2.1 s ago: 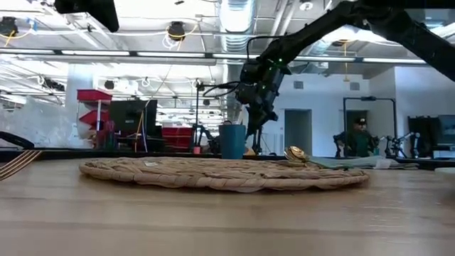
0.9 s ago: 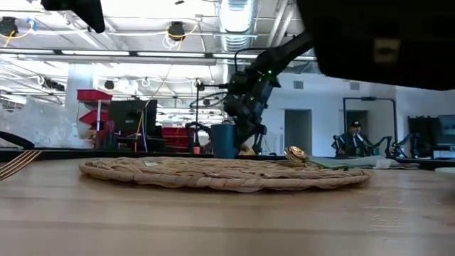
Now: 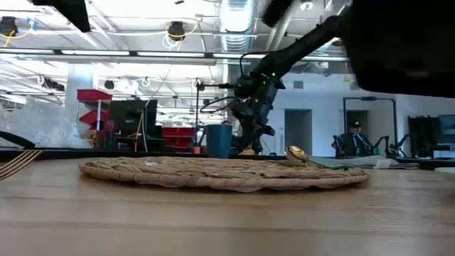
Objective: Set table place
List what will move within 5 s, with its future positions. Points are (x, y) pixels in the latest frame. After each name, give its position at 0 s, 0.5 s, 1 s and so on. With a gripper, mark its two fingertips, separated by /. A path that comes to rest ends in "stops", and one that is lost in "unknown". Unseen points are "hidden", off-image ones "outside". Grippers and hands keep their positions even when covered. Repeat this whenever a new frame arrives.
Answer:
blue cup: (218, 142) (211, 142) (204, 142) stops
grey cloth napkin: (358, 163) (358, 163) (358, 163) (358, 163) (358, 163) (358, 163) (358, 163) (355, 163) (346, 163) stops
left gripper: (84, 32)/(90, 30) (84, 33)/(90, 30) (84, 33)/(90, 31) (84, 33)/(90, 31) (84, 33)/(90, 31) (83, 33)/(89, 30) (82, 33)/(88, 30) (82, 34)/(87, 32) (88, 35)/(93, 33) (88, 35)/(94, 32) (99, 33)/(105, 30)
right gripper: (237, 151)/(240, 151) (224, 142)/(226, 142) (210, 132)/(213, 132) (253, 137)/(256, 137) (296, 143)/(299, 143) (309, 156)/(312, 154) (287, 155)/(291, 155) (297, 157)/(305, 156) (283, 154)/(292, 155) (278, 134)/(282, 135) (299, 140)/(306, 140)

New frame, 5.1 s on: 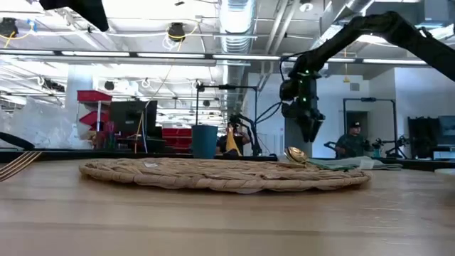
left gripper: (102, 32)/(108, 29) (108, 32)/(114, 29) stops
right gripper: (305, 142)/(313, 142) (294, 150)/(304, 148) (292, 158)/(304, 156) (296, 157)/(307, 156) (303, 155)/(310, 154) (309, 153)/(313, 152) (311, 148)/(314, 147) (315, 147)/(319, 145) (326, 142)/(330, 141) (324, 131)/(329, 131) (332, 147)/(336, 145)

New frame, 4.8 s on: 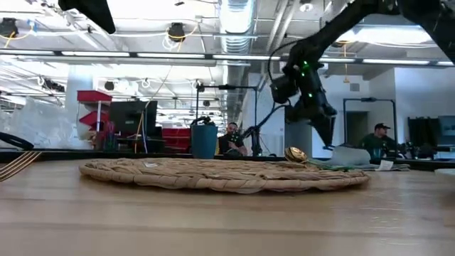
gold fork with green handle: (10, 170) (10, 170) (10, 170) (10, 170) (10, 170) (10, 170) (10, 170) (10, 170) (10, 170) (10, 170) (4, 162)
left gripper: (109, 34)/(115, 31) (109, 34)/(115, 31) (109, 34)/(115, 31) (121, 43)/(127, 40) (151, 65)/(157, 61) (123, 33)/(132, 31) outside outside outside outside outside
right gripper: (327, 147)/(331, 146) (339, 148)/(344, 143) (343, 142)/(348, 140) (331, 127)/(335, 126) (336, 105)/(340, 106) (360, 85)/(365, 87) (360, 84)/(365, 86) (363, 79)/(368, 81) (368, 78)/(373, 80) stops

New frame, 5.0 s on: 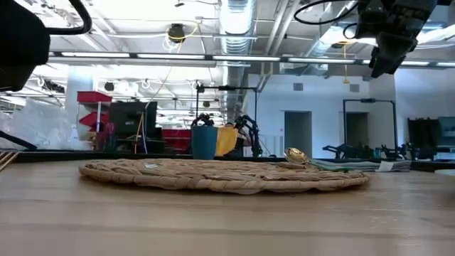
gold fork with green handle: (4, 162) (114, 98) (189, 87) (241, 112) (246, 116) (220, 106) (185, 103) (123, 128) (112, 149) (119, 159) (121, 161)
left gripper: outside (175, 75)/(178, 74) (201, 91)/(204, 90) (244, 117)/(248, 115) (247, 120)/(250, 118) (223, 107)/(226, 106) (189, 102)/(192, 101) (128, 127)/(131, 126) (112, 150)/(119, 148) (116, 151)/(140, 146) (217, 113)/(224, 107)
right gripper: (370, 76)/(375, 78) (374, 76)/(378, 78) (377, 75)/(381, 77) (379, 75)/(384, 77) (378, 74)/(382, 76) (374, 73)/(378, 75) (370, 71)/(374, 73) (363, 67)/(367, 70) stops

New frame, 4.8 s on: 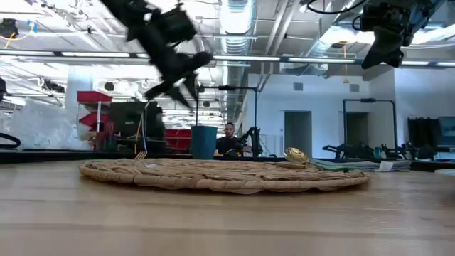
left gripper: (191, 109)/(198, 102) (256, 119)/(263, 115) (284, 125)/(293, 122) (295, 147)/(303, 145) (300, 160)/(310, 158) (300, 164)/(310, 161) (294, 160)/(302, 157) (285, 154)/(291, 151) (294, 149)/(302, 146) (298, 158)/(307, 155) (297, 163)/(303, 161)
right gripper: (361, 67)/(365, 69) (363, 67)/(367, 70) (365, 69)/(370, 71) (366, 69)/(371, 72) (369, 70)/(373, 72) (371, 71)/(376, 73) (373, 71)/(377, 73) (373, 71)/(377, 73) (373, 74)/(378, 77) (376, 77)/(380, 80) (378, 78)/(382, 80)

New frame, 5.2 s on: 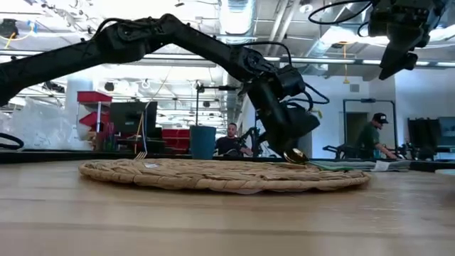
grey cloth napkin: (355, 165) (311, 158) (266, 151) (219, 146) (156, 150) (94, 154) (75, 154) (57, 155) (50, 154) (46, 158) (41, 164)
left gripper: (295, 163)/(299, 161) (267, 147)/(271, 145) (240, 131)/(243, 130) (201, 120)/(204, 119) (119, 127)/(123, 126) (36, 134)/(42, 133) (20, 134)/(23, 133) (3, 134)/(4, 132) (10, 122)/(15, 121) (9, 120)/(13, 117) (4, 120)/(6, 115)
right gripper: (378, 78)/(382, 80) (378, 76)/(382, 78) (378, 75)/(382, 77) (378, 74)/(382, 76) (378, 72)/(383, 74) (379, 70)/(383, 73) (379, 70)/(383, 73) (379, 70)/(383, 73) (374, 69)/(379, 71) stops

